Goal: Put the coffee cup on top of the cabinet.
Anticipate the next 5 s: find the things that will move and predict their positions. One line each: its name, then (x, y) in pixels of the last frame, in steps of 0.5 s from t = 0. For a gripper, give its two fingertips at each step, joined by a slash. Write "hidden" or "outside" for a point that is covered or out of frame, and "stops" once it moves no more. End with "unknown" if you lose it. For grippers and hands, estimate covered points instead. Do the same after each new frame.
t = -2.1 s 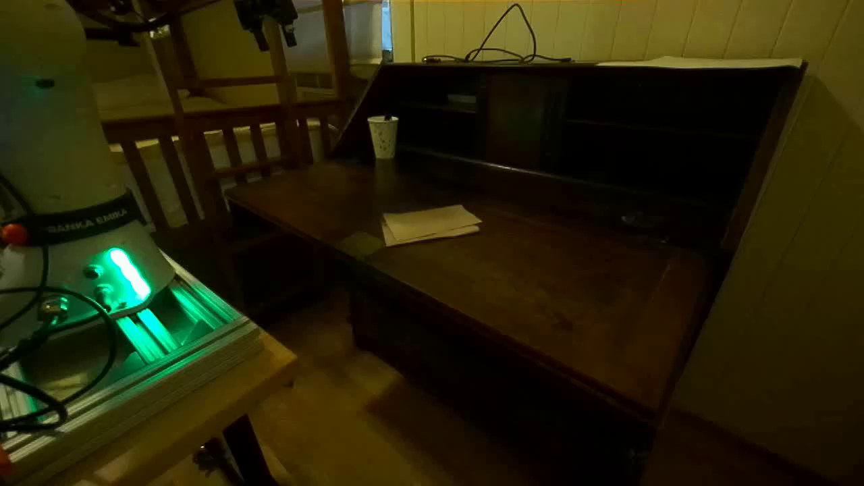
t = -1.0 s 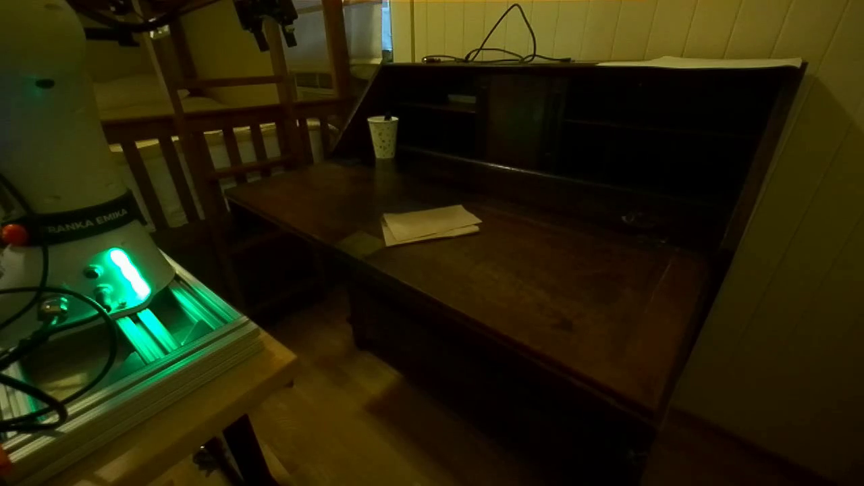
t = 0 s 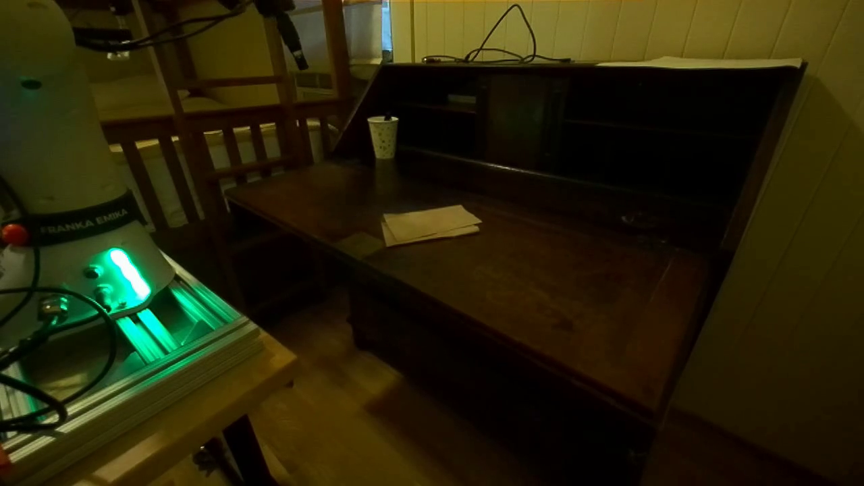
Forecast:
gripper: (306, 68)/(306, 68) (340, 88)/(351, 85) (342, 92)/(355, 89) (348, 108)/(362, 100) (364, 120)/(377, 112) (366, 125)/(378, 117) (374, 129)/(382, 124) (373, 120)/(383, 113) (369, 114)/(383, 106) (366, 124)/(381, 118) (366, 131)/(374, 127)

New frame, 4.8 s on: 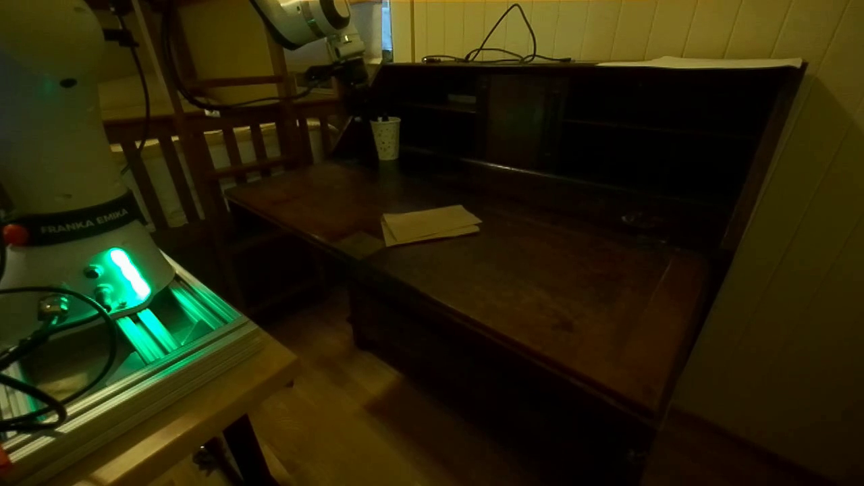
white patterned paper cup: (386, 138) (383, 134) (387, 125) (419, 89) (423, 47) (420, 24) (418, 6) (424, 0) (416, 8) (392, 24) (394, 24)
gripper: (365, 129)/(376, 124) (369, 131)/(373, 129) (376, 123)/(376, 123) (412, 80)/(413, 79) (419, 33)/(420, 33) (412, 27)/(413, 26) outside outside outside (385, 15)/(386, 15) (387, 16)/(387, 16)

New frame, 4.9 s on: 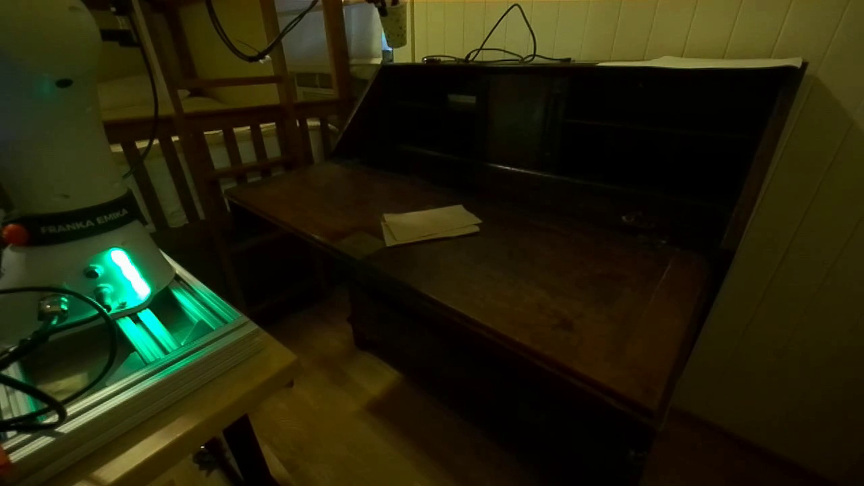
white patterned paper cup: (393, 24) (402, 24) (406, 29) (408, 34) (409, 35) (410, 32) (409, 32) (408, 33) (409, 36) stops
gripper: (387, 15)/(387, 15) (394, 19)/(395, 19) (396, 23)/(397, 22) (402, 32)/(402, 32) (401, 33)/(404, 31) (403, 26)/(404, 26) (402, 22)/(403, 22) (400, 24)/(401, 24) (401, 30)/(401, 29) (399, 33)/(406, 27) (395, 27)/(410, 13)

